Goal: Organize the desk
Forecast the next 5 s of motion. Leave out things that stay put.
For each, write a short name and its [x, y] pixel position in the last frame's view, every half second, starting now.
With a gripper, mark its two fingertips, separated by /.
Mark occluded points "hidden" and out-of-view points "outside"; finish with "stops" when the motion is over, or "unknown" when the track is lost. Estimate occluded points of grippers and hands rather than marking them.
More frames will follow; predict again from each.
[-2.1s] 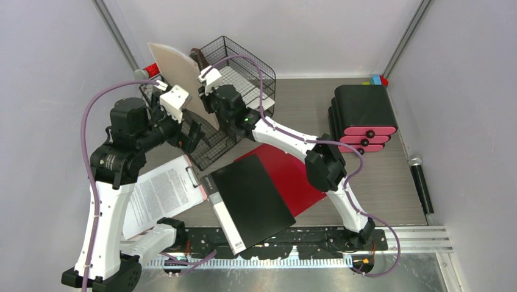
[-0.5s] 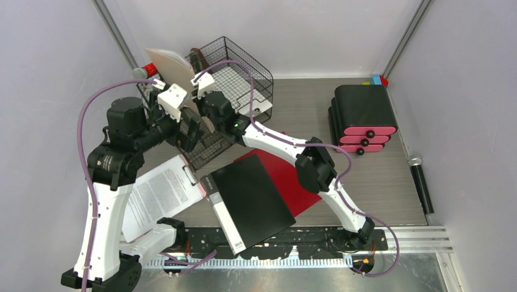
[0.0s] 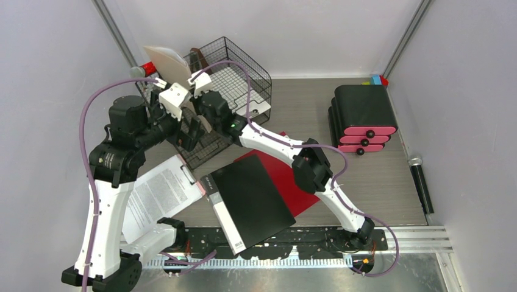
beige folder: [178, 85] [175, 82] [175, 85] [178, 93] [181, 97] [184, 101] [192, 99] [202, 95] [206, 93] stops
black wire desk organizer: [208, 99] [208, 99] [208, 99] [208, 99] [208, 99] [209, 99] [214, 98] [220, 97] stops
robot's left gripper: [180, 113]/[204, 130] [180, 113]/[205, 129] [180, 113]/[205, 129] [181, 113]/[205, 129] [181, 114]/[205, 131] [180, 117]/[204, 133] [178, 118]/[203, 135] [178, 122]/[203, 138] [180, 124]/[204, 140] [191, 152]/[210, 168] [195, 162]/[212, 179]
robot's right gripper: [192, 94]/[196, 92] [187, 91]/[190, 89] [187, 96]/[190, 94] [192, 101]/[195, 99] [194, 107]/[197, 104] [192, 114]/[203, 106] [196, 115]/[210, 102] [208, 95]/[224, 81] [219, 91]/[237, 72] [260, 128]/[268, 101] [278, 177]/[279, 153]

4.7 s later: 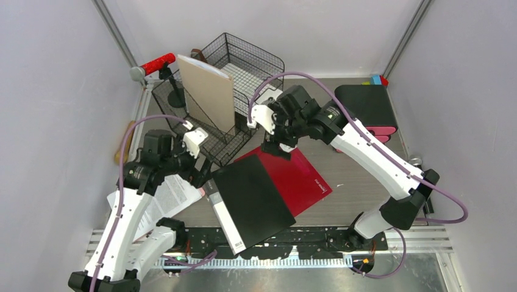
black folder with white spine: [247, 203] [247, 203] [247, 203] [247, 203] [247, 203] [247, 203] [248, 203] [252, 199] [260, 189] [267, 180] [270, 179]
robot's left gripper: [194, 158]/[212, 175] [194, 169]/[210, 186] [200, 170]/[213, 187] [205, 170]/[216, 186] [210, 172]/[220, 186] [212, 172]/[220, 186] [213, 168]/[217, 175] [216, 167]/[216, 167] [221, 160]/[221, 160] [228, 152]/[228, 152] [233, 149]/[233, 149]
robot's right gripper: [273, 154]/[277, 128] [277, 199]/[274, 174] [269, 229]/[260, 205] [268, 240]/[257, 217] [268, 237]/[258, 214] [267, 236]/[258, 214] [267, 236]/[258, 213] [272, 229]/[263, 206] [288, 208]/[280, 182] [313, 197]/[309, 172] [275, 195]/[277, 170]

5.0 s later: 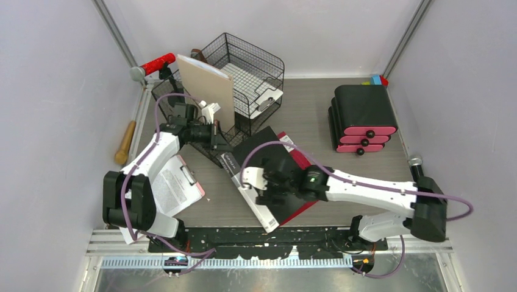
black folder with white spine: [270, 179] [270, 176] [270, 169] [269, 160] [279, 154] [296, 139] [284, 132] [271, 125] [258, 118] [249, 127] [246, 138]
robot's left gripper: [233, 149]/[233, 149] [230, 147]/[231, 146] [231, 145]/[231, 145] [230, 145]/[230, 145] [228, 135]/[234, 137] [218, 121]/[232, 132] [225, 124]/[237, 134] [232, 123]/[241, 135] [233, 120]/[239, 130] [232, 125]/[234, 129] [232, 132]/[232, 132]
robot's right gripper: [269, 195]/[272, 169] [238, 195]/[246, 171] [240, 191]/[248, 169] [249, 176]/[254, 163] [263, 156]/[265, 150] [284, 131]/[288, 125] [277, 126]/[282, 120] [268, 114]/[272, 110] [264, 105]/[267, 102] [273, 113]/[276, 111] [273, 132]/[276, 129]

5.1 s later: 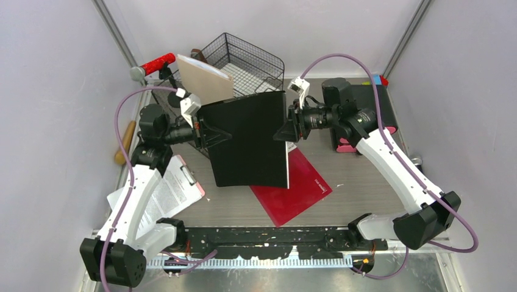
black folder with white spine: [246, 141] [249, 127] [252, 112] [238, 92] [215, 87] [205, 87] [200, 91] [194, 93] [190, 94] [180, 102] [178, 101]
robot's left gripper: [232, 135]/[232, 135] [232, 134]/[232, 136] [210, 120]/[225, 138] [181, 114]/[205, 126] [170, 115]/[197, 126] [172, 116]/[198, 127] [172, 116]/[198, 127] [172, 115]/[199, 126] [170, 116]/[197, 126] [173, 121]/[199, 131] [175, 120]/[201, 131]
robot's right gripper: [273, 137]/[276, 134] [273, 141]/[274, 138] [273, 125]/[275, 122] [259, 100]/[262, 97] [233, 93]/[236, 90] [223, 100]/[226, 96] [217, 98]/[220, 94] [210, 99]/[213, 95] [205, 102]/[208, 99] [195, 110]/[197, 106] [194, 102]/[197, 98]

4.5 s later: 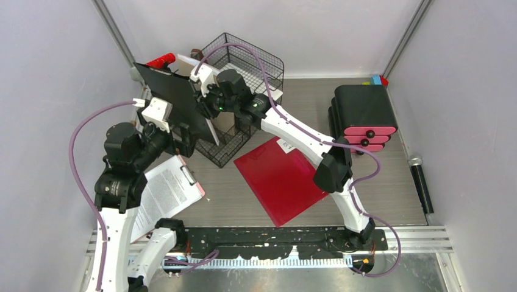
black folder with white spine: [179, 102] [178, 101] [177, 100] [178, 103] [179, 106] [183, 108] [183, 109] [181, 105] [176, 98] [170, 84] [166, 79]
robot's left gripper: [173, 121]/[200, 132] [175, 120]/[201, 130] [177, 120]/[202, 129] [174, 120]/[200, 130] [162, 117]/[191, 123] [156, 118]/[186, 122] [152, 121]/[183, 125] stops
robot's right gripper: [194, 110]/[197, 106] [194, 101]/[196, 97] [194, 108]/[196, 104] [191, 109]/[194, 106] [191, 118]/[197, 110] [189, 110]/[194, 100] [199, 126]/[204, 116] [202, 120]/[203, 118] [195, 116]/[198, 113] [190, 103]/[193, 100] [188, 102]/[191, 98]

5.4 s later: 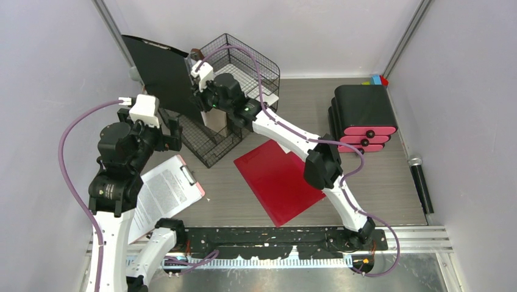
black folder with white spine: [165, 77] [167, 88] [168, 95] [167, 96] [168, 98] [169, 100] [170, 102] [171, 102] [171, 102] [173, 104] [175, 106]
robot's right gripper: [189, 100]/[192, 97] [191, 115]/[194, 112] [191, 113]/[195, 111] [188, 113]/[191, 111] [194, 120]/[198, 117] [197, 131]/[208, 123] [194, 132]/[206, 122] [191, 112]/[200, 104] [191, 109]/[194, 106] [195, 114]/[198, 111] [195, 114]/[199, 111]

